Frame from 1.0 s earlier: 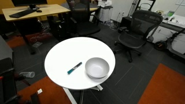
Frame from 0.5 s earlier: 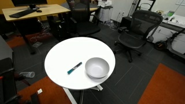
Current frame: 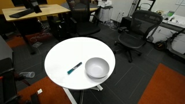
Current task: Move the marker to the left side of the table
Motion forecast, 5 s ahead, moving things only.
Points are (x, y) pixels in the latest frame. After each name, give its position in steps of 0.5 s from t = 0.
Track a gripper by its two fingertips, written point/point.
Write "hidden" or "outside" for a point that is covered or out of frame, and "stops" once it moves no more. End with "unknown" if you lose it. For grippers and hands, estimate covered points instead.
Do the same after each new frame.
teal marker: (75, 68) (75, 68) (75, 68) (75, 68) (75, 68) (75, 68) (75, 68) (75, 68) (75, 67) (72, 56) (70, 46)
gripper: (39, 12)/(30, 8) (55, 38)/(46, 32) (62, 57)/(53, 50) (70, 64)/(63, 57) (78, 65)/(70, 58) (80, 67)/(72, 60) (80, 70)/(73, 63) (78, 69)/(75, 66) (77, 67)/(76, 66) (74, 56)/(72, 55) (72, 46)/(70, 46)

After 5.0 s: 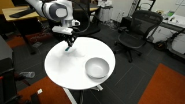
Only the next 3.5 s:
teal marker: (70, 46) (69, 44) (71, 42) (71, 39) (74, 39) (75, 42) (77, 45) (78, 47)
gripper: (72, 46)/(70, 46) (70, 43)/(68, 43) (72, 42)/(71, 41) (72, 39)/(71, 38) (75, 40)/(75, 39) (79, 43)/(79, 42) (79, 44)/(79, 42) (78, 44)/(78, 38)

